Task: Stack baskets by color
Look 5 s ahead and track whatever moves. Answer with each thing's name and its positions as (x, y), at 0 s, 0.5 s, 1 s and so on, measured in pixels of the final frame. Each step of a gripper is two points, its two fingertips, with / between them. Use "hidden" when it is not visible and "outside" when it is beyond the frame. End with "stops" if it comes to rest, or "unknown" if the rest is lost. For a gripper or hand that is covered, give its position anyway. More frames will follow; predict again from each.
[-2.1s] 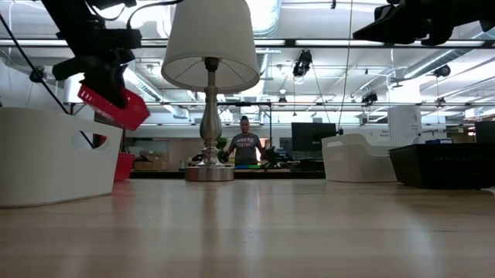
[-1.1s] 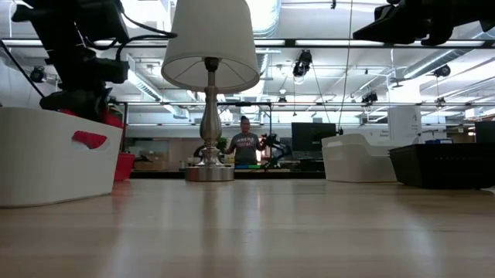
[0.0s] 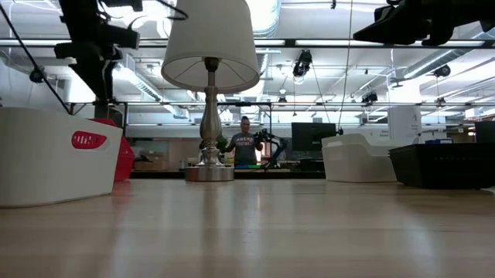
red perforated basket: (93, 141) (93, 141) (93, 141) (92, 141) (92, 143) (90, 150) (90, 159) (90, 163) stops
robot's left gripper: (111, 98)/(106, 100) (102, 118)/(96, 122) (100, 124)/(93, 127) (96, 126)/(96, 126) (96, 126)/(96, 126) (96, 134)/(95, 135) (101, 131)/(98, 133) (113, 118)/(116, 118) (103, 98)/(109, 96) (99, 84)/(108, 80) (93, 115)/(115, 110)

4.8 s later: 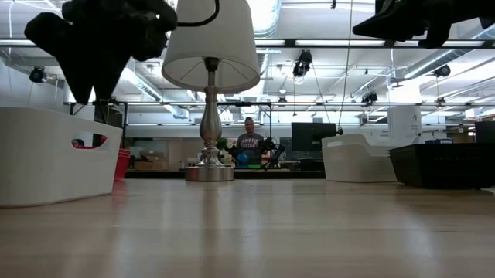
white basket with handles: (53, 158) (53, 158) (64, 155) (175, 141) (192, 154) (212, 160) (216, 161) (216, 161) (222, 160) (231, 160) (247, 145)
robot's left gripper: (83, 102)/(101, 97) (96, 131)/(114, 128) (105, 140)/(105, 140) (160, 114)/(160, 114) (180, 124)/(179, 124) (196, 104)/(186, 106) (215, 59)/(212, 62) (214, 56)/(213, 59) (202, 35)/(203, 37) stops
robot's right gripper: (357, 32)/(357, 32) (358, 32)/(357, 32) (358, 32)/(357, 32) (358, 32)/(357, 32) (358, 32)/(357, 32) (353, 41)/(353, 41) (317, 61)/(317, 61) (291, 90)/(282, 91) (284, 142)/(271, 144) (277, 158)/(271, 158) (284, 136)/(284, 136)

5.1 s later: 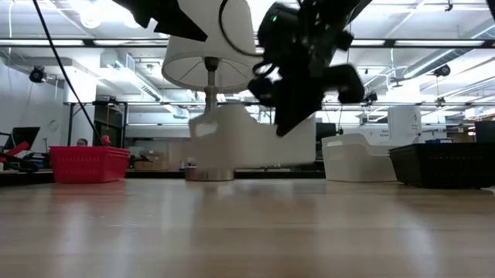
white basket with handles: (252, 138) (295, 99) (326, 92) (350, 106) (369, 117) (370, 125) (372, 124) (373, 122) (372, 124) (371, 133) (371, 133)
robot's right gripper: (289, 127)/(289, 127) (316, 79)/(316, 79) (337, 81)/(337, 81) (357, 98)/(357, 98) (374, 109)/(374, 109) (377, 116)/(377, 116) (377, 118)/(377, 118) (375, 109)/(374, 109) (378, 109)/(377, 109) (381, 110)/(377, 110) (339, 88)/(339, 88)

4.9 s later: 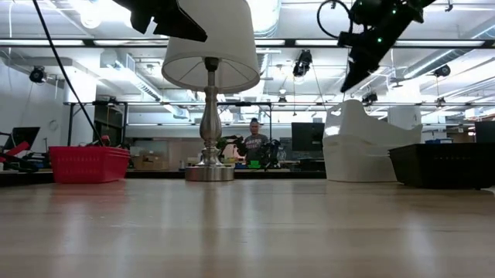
white basket with handles: (371, 133) (371, 133) (371, 133) (369, 134) (368, 134) (368, 134) (368, 134) (368, 134) (372, 132) (378, 125) (381, 132)
white basket with handles: (370, 159) (370, 159) (369, 159) (369, 159) (369, 159) (369, 159) (369, 159) (369, 159) (373, 159) (378, 159) (381, 159)
robot's right gripper: (347, 91)/(347, 90) (336, 100)/(336, 100) (339, 102)/(339, 102) (340, 107)/(340, 107) (345, 84)/(347, 86) (377, 94)/(376, 98) (381, 114)/(378, 115) (378, 117)/(375, 118) (372, 121)/(371, 121) (372, 108)/(372, 108) (379, 120)/(379, 120)

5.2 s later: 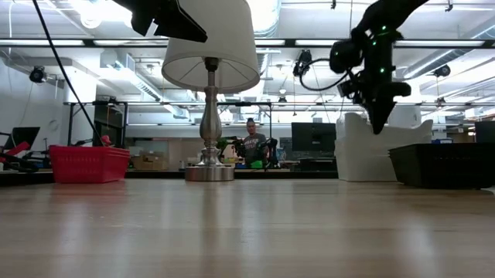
white basket with handles: (383, 138) (381, 149) stops
robot's left gripper: (204, 35)/(205, 39) (204, 36)/(205, 39) (206, 38)/(204, 41) (181, 24)/(181, 23) (150, 27)/(150, 27) (137, 44)/(136, 44) (132, 43)/(131, 43) (132, 45)/(132, 45) (134, 51)/(134, 51) (135, 57)/(135, 57) (137, 65)/(137, 65)
robot's right gripper: (379, 127)/(379, 127) (376, 139)/(375, 139) (371, 114)/(371, 114) (349, 60)/(348, 61) (365, 69)/(365, 69) (384, 61)/(384, 61) (390, 66)/(390, 66) (390, 66)/(390, 66) (388, 44)/(388, 44) (400, 43)/(400, 43) (397, 48)/(397, 48)

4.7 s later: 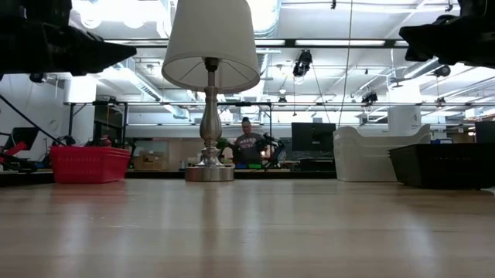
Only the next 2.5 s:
robot's left gripper: (136, 60)/(136, 60) (138, 69)/(138, 69) (139, 85)/(139, 86) (139, 114)/(139, 114) (134, 144)/(134, 144) (125, 171)/(125, 172)

